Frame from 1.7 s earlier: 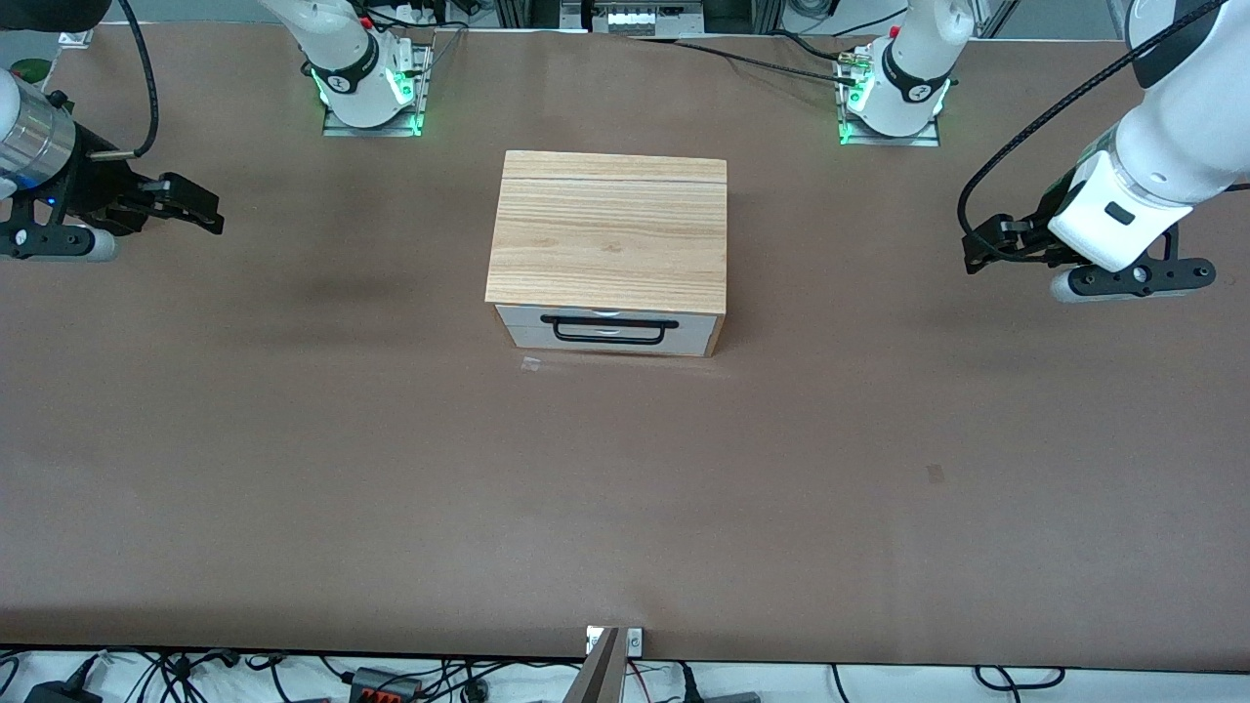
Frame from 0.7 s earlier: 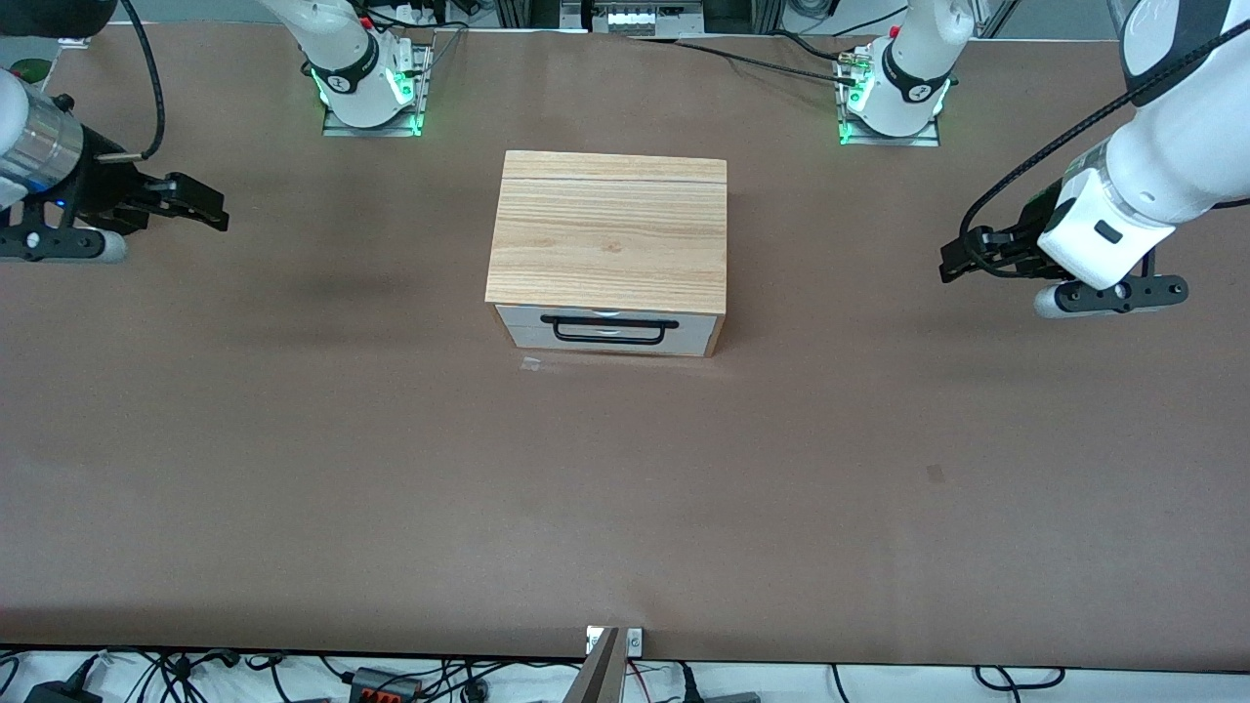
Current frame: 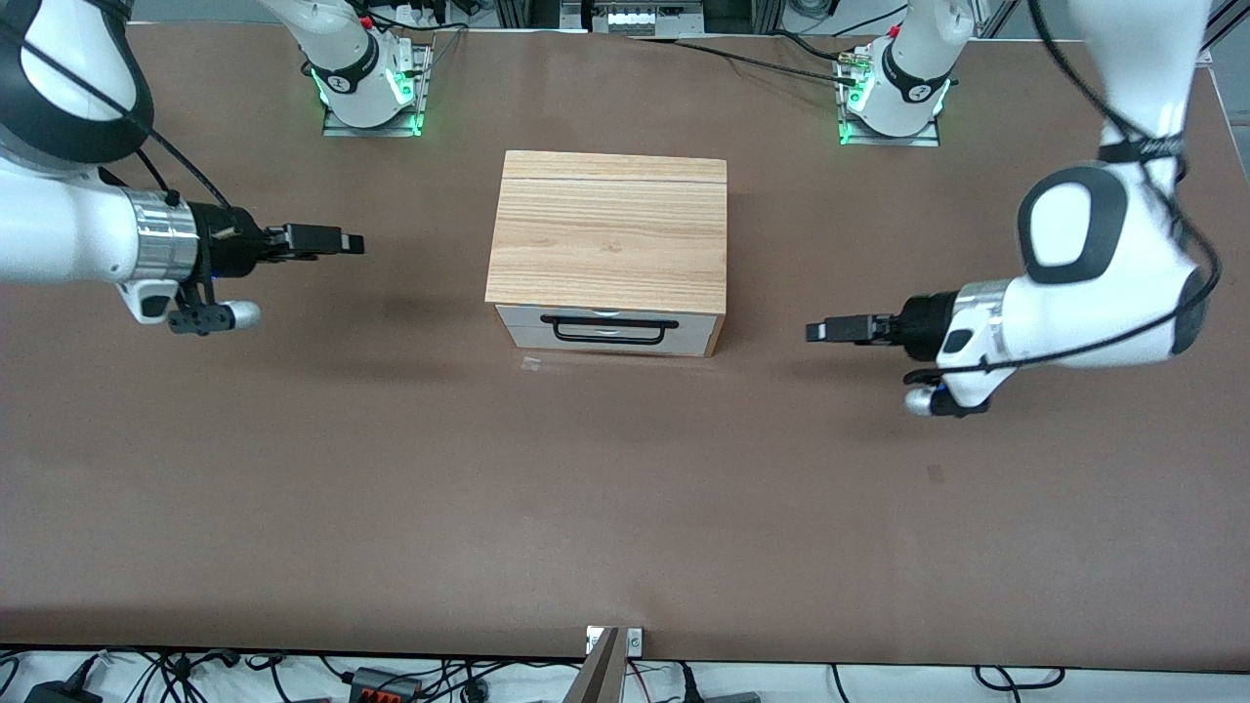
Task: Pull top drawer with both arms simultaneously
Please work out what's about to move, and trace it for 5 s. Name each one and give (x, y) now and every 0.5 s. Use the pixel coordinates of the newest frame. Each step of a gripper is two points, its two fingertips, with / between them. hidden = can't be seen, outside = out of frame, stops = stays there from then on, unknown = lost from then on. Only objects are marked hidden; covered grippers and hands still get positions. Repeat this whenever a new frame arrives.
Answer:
robot's left gripper: (811, 330)/(854, 332) (738, 357)/(759, 361) (688, 339)/(707, 350) (662, 337)/(681, 347) (653, 341)/(665, 350) (648, 334)/(654, 343) (649, 330)/(652, 334) (648, 329)/(650, 333) (649, 332)/(651, 335) (656, 345)/(658, 348) (658, 361)/(659, 364)
robot's right gripper: (312, 251)/(356, 245) (418, 298)/(448, 280) (498, 352)/(505, 332) (554, 345)/(558, 326) (562, 342)/(566, 330) (566, 341)/(569, 335) (568, 340)/(569, 335) (566, 335)/(566, 330) (566, 338)/(567, 333) (572, 353)/(573, 348) (574, 370)/(575, 365)

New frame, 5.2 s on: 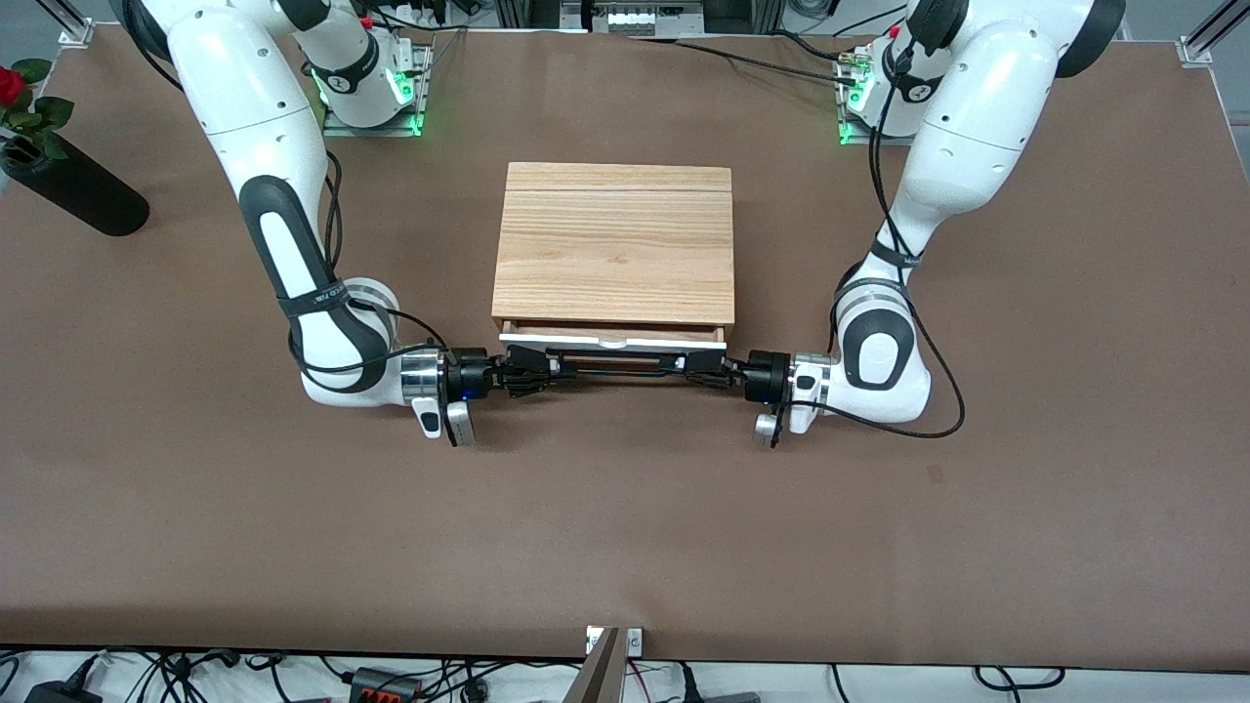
white-fronted top drawer with black handle: (613, 287) (613, 302) (613, 316) (613, 326) stops
robot's left gripper: (659, 365)/(660, 368) (660, 378)/(661, 381) (660, 390)/(662, 393) (660, 399)/(662, 402) (661, 405)/(663, 408) (681, 421)/(688, 432) (708, 432)/(721, 446) (783, 422)/(812, 440) (884, 386)/(933, 410) (993, 346)/(1059, 354) (1014, 309)/(1093, 308)
robot's right gripper: (574, 373)/(575, 368) (575, 388)/(576, 383) (575, 400)/(575, 395) (572, 407)/(573, 401) (564, 415)/(569, 393) (545, 417)/(555, 391) (459, 421)/(487, 391) (303, 376)/(355, 343) (143, 287)/(216, 257) (103, 215)/(186, 202) (68, 221)/(148, 227)

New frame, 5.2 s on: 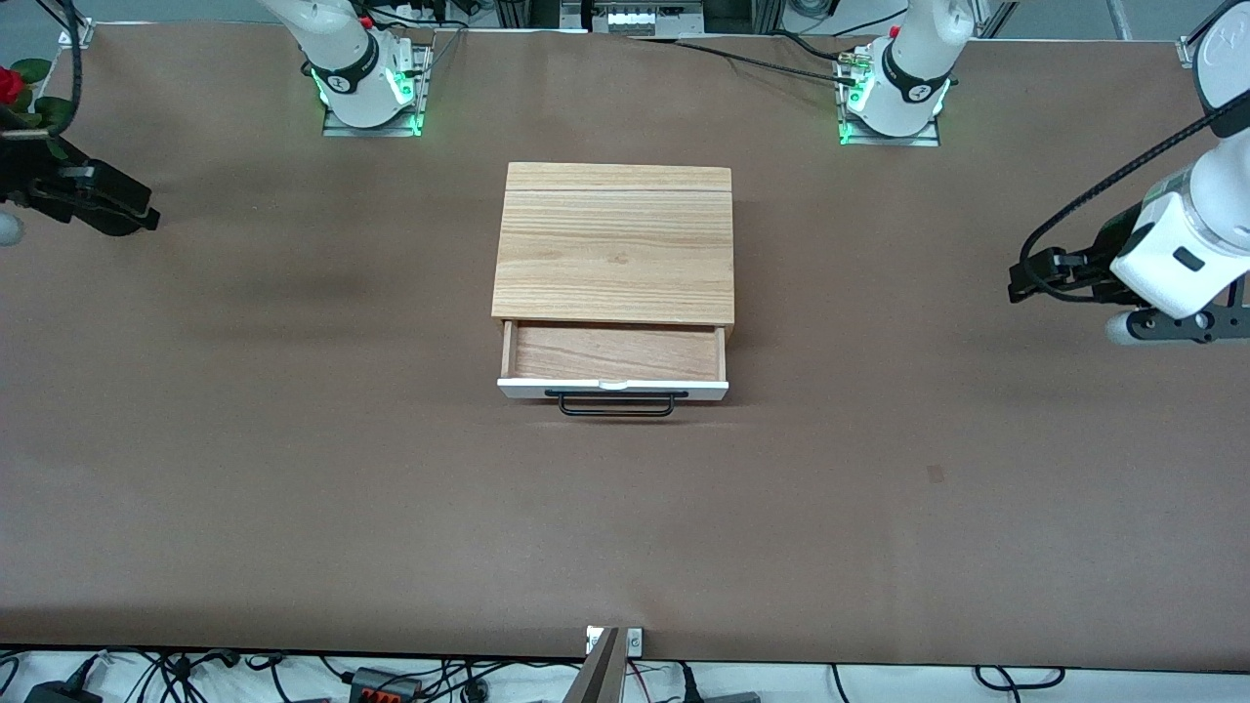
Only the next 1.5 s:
robot's right gripper: (73, 216)/(150, 223) (94, 229)/(169, 234) (105, 241)/(179, 245) (103, 240)/(177, 245)

